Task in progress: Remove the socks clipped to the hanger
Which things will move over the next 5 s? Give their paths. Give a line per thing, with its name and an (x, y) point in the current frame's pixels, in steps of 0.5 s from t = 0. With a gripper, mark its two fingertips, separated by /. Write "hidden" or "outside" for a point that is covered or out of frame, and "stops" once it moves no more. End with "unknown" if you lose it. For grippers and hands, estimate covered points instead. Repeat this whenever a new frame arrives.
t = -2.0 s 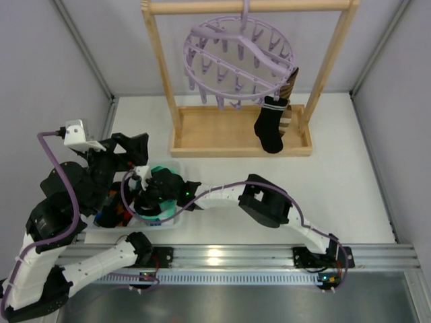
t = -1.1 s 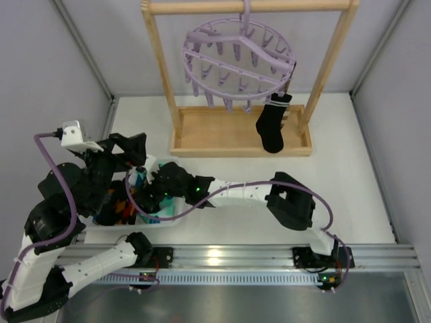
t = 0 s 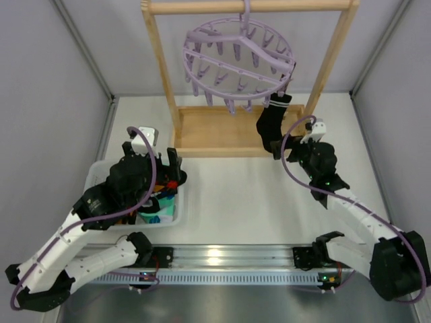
black sock with white stripes: (271, 123) (271, 122) (271, 127) hidden hidden hidden (207, 135) (203, 154) hidden (198, 184) (162, 194)
brown striped sock: (280, 100) (279, 100) (284, 101) (276, 113) (268, 125) (257, 126) (259, 127) (257, 127) (262, 125) (272, 122) (279, 117)
robot's left gripper: (153, 154)/(180, 158) (156, 156)/(183, 161) (157, 155)/(184, 160) (164, 130)/(192, 130) (195, 104)/(227, 108) (205, 105)/(232, 110) (199, 101)/(224, 105) (213, 101)/(218, 102) (199, 107)/(222, 111) (138, 135)/(168, 131) (111, 146)/(139, 138)
robot's right gripper: (272, 142)/(293, 140) (263, 138)/(278, 128) (264, 133)/(265, 133) (234, 149)/(234, 149) (204, 153)/(204, 153) (199, 154)/(199, 153) (198, 155)/(199, 154) (197, 158)/(198, 157) (218, 170)/(218, 170) (209, 173)/(210, 172) (137, 178)/(137, 178)

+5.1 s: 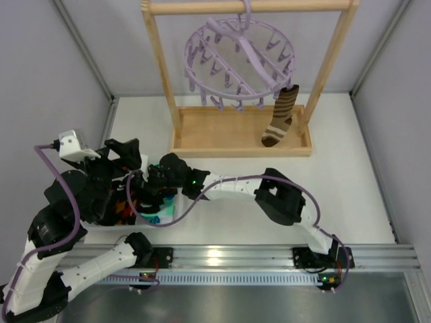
brown striped sock: (281, 116) (280, 111) (280, 113) (280, 115) (279, 117) (277, 116) (279, 126) (266, 133) (232, 153) (210, 142) (203, 138)
purple round clip hanger: (240, 59) (240, 59) (241, 59) (241, 59) (241, 59) (242, 57) (243, 59) (244, 59) (240, 60) (250, 61) (245, 62)
robot's left gripper: (109, 146)/(137, 139) (108, 149)/(136, 142) (114, 151)/(142, 146) (136, 163)/(164, 162) (148, 168)/(174, 170) (149, 168)/(176, 171) (160, 146)/(188, 146) (226, 111)/(259, 118) (237, 106)/(269, 114) (199, 103)/(227, 106) (185, 103)/(212, 103)
robot's right gripper: (132, 185)/(132, 185) (135, 198)/(139, 182) (198, 171)/(212, 152) (283, 132)/(304, 129) (276, 123)/(287, 118) (272, 128)/(273, 128) (272, 145)/(272, 144) (253, 155)/(253, 155) (222, 170)/(222, 170) (199, 166)/(200, 166) (194, 171)/(194, 170)

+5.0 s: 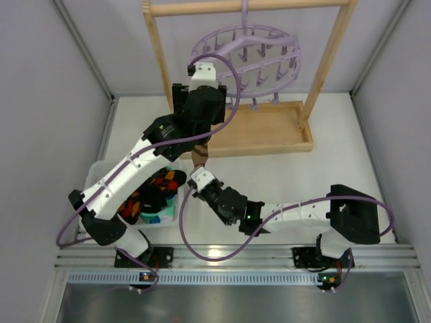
brown striped sock: (203, 138) (208, 140) (204, 141) (202, 141) (200, 141) (201, 143) (187, 193) (211, 188) (209, 183) (157, 190) (138, 194)
robot's left gripper: (185, 103)/(213, 103) (188, 101)/(215, 102) (204, 106)/(228, 111) (198, 104)/(222, 108) (199, 101)/(219, 104) (206, 97)/(216, 99) (210, 96)/(218, 97) (189, 101)/(219, 104) (135, 135)/(165, 132) (101, 145)/(130, 135) (88, 148)/(115, 134)
robot's right gripper: (194, 170)/(194, 170) (192, 172)/(193, 171) (187, 172)/(188, 172) (187, 173)/(187, 173) (185, 175)/(186, 175) (185, 176)/(185, 176) (187, 180)/(187, 179) (213, 181)/(214, 180) (213, 180)/(213, 180) (151, 192)/(151, 192) (147, 188)/(147, 188)

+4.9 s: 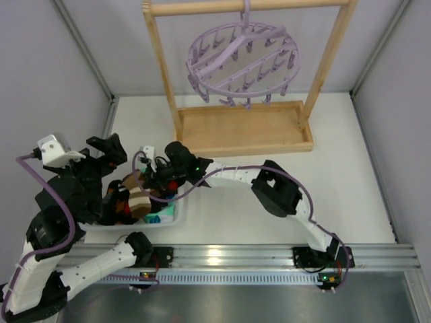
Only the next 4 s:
brown striped sock: (137, 195) (141, 188) (140, 189) (142, 190) stops
robot's left gripper: (88, 148)/(116, 134) (89, 151)/(116, 138) (89, 151)/(116, 138) (98, 147)/(127, 137) (147, 140)/(175, 136) (129, 152)/(156, 146) (126, 163)/(152, 158) (127, 165)/(153, 160) unknown
robot's right gripper: (142, 189)/(142, 188) (144, 185)/(146, 181) (142, 191)/(144, 187) (155, 190)/(167, 175) (241, 149)/(265, 141) (309, 154)/(339, 155) (313, 163)/(343, 164) (311, 162)/(340, 164) unknown

